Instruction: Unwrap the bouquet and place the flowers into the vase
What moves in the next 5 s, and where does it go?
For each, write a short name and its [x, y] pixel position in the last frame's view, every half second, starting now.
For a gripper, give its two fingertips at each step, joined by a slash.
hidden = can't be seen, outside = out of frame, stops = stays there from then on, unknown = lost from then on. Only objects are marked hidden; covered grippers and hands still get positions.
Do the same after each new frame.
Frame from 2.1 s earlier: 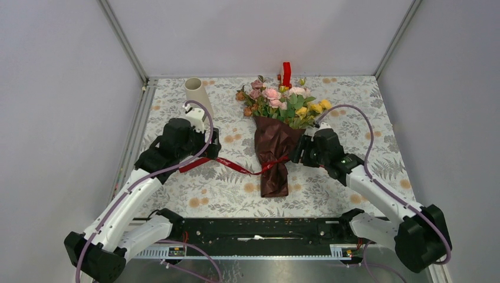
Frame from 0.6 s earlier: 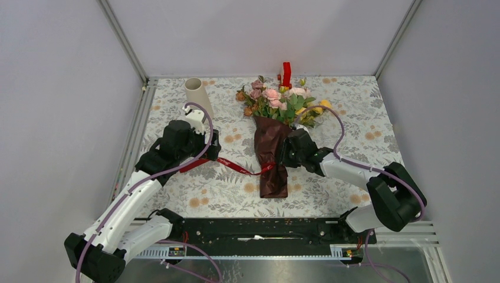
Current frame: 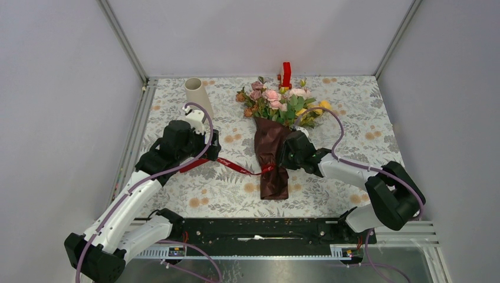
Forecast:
red printed ribbon: [242, 167] [242, 167] [243, 167] [243, 167] [243, 167] [243, 167] [249, 168] [253, 168] [257, 167] [262, 166] [267, 166]
robot's left gripper: [198, 141]/[220, 147] [199, 142]/[221, 147] [205, 144]/[227, 145] [211, 144]/[231, 145] [211, 147]/[232, 148] [212, 147]/[232, 148] [227, 151]/[245, 153] [242, 156]/[259, 159] [251, 157]/[264, 161] [263, 155]/[271, 158] [270, 161]/[273, 162]

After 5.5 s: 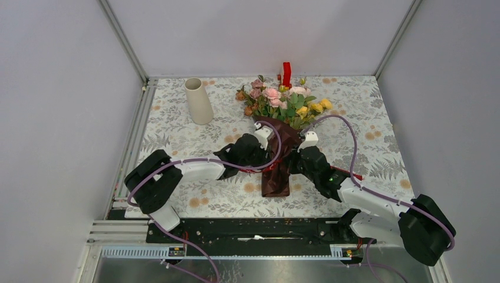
robot's left gripper: [269, 159]/[271, 161] [270, 163]/[273, 165] [271, 164]/[271, 164] [268, 162]/[268, 162] [264, 162]/[264, 162] [265, 162]/[265, 162] [264, 162]/[265, 162] [264, 163]/[264, 163] [264, 163]/[264, 163] [260, 161]/[261, 161] [249, 162]/[249, 162]

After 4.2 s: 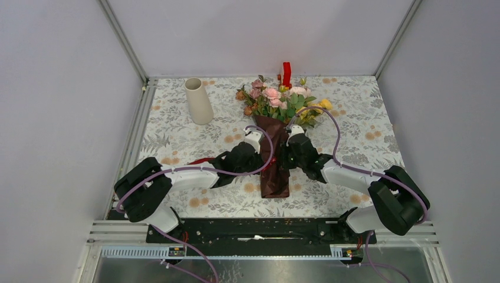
robot's left gripper: [264, 163]/[264, 163] [255, 161]/[255, 161] [249, 161]/[249, 161] [248, 151]/[258, 155] [265, 154]/[273, 160] [270, 155]/[277, 162] [272, 159]/[273, 160] [271, 154]/[273, 155] [265, 156]/[267, 157] [256, 156]/[257, 156] [241, 157]/[242, 157]
robot's right gripper: [277, 160]/[278, 160] [284, 157]/[284, 157] [290, 161]/[290, 161] [290, 160]/[290, 160] [290, 160]/[290, 160] [290, 160]/[290, 160] [289, 161]/[289, 161] [290, 160]/[290, 160] [291, 161]/[291, 161] [294, 162]/[294, 162] [297, 163]/[297, 163]

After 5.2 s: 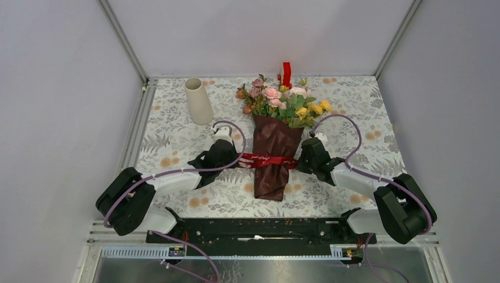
robot's left gripper: [237, 156]/[238, 156] [231, 160]/[231, 159] [232, 160]/[234, 160] [233, 160]/[235, 160] [233, 160]/[234, 160] [231, 161]/[232, 161] [220, 162]/[233, 161] [239, 149]/[256, 157] [252, 153]/[264, 162] [255, 157]/[263, 161] [257, 158]/[263, 161]
robot's right gripper: [298, 164]/[298, 164] [298, 164]/[298, 164] [297, 160]/[308, 162] [284, 155]/[297, 155] [285, 155]/[290, 156] [295, 155]/[295, 155] [303, 160]/[303, 160] stops

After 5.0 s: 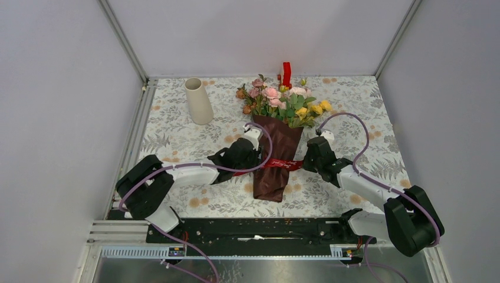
red printed ribbon: [266, 166] [266, 165] [266, 165] [265, 165] [266, 165] [266, 165] [264, 164] [264, 164] [264, 164] [274, 165] [279, 166]
robot's left gripper: [257, 158]/[263, 161] [257, 157]/[261, 158] [255, 154]/[255, 154] [240, 156]/[240, 156] [253, 155]/[261, 160] [270, 167]/[277, 180] [275, 165]/[280, 177] [278, 166]/[282, 174] [280, 167]/[280, 167] [266, 150]/[266, 150] [243, 154]/[248, 156]
robot's right gripper: [304, 162]/[304, 162] [304, 161]/[304, 161] [306, 160]/[306, 160] [314, 164]/[314, 164] [315, 164]/[315, 164] [315, 164]/[315, 164] [315, 164]/[315, 164] [315, 164]/[315, 164] [315, 164]/[315, 164] [322, 164]/[322, 164] [331, 164]/[334, 166]

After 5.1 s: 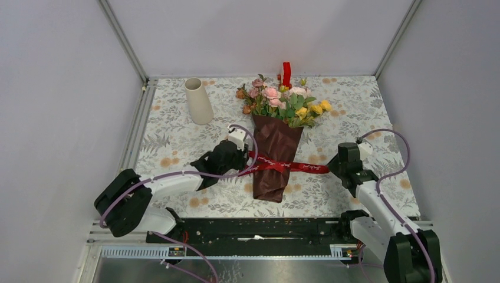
red printed ribbon: [279, 166] [279, 166] [279, 167] [277, 166] [272, 166] [268, 167] [267, 167] [268, 164] [273, 161] [276, 163] [277, 165]
robot's left gripper: [242, 154]/[248, 157] [242, 151]/[251, 155] [240, 150]/[251, 156] [246, 153]/[246, 154] [227, 155]/[227, 155] [226, 156]/[226, 156] [226, 156]/[226, 156] [224, 155]/[224, 155] [215, 151]/[216, 151] [207, 143]/[207, 143] [197, 148]/[198, 148]
robot's right gripper: [331, 162]/[335, 166] [325, 157]/[337, 165] [308, 159]/[320, 165] [304, 159]/[315, 164] [282, 164]/[296, 162] [268, 164]/[283, 155] [268, 170]/[278, 163] [277, 163]/[277, 163] [320, 143]/[320, 143] [352, 141]/[352, 141] [367, 149]/[367, 149]

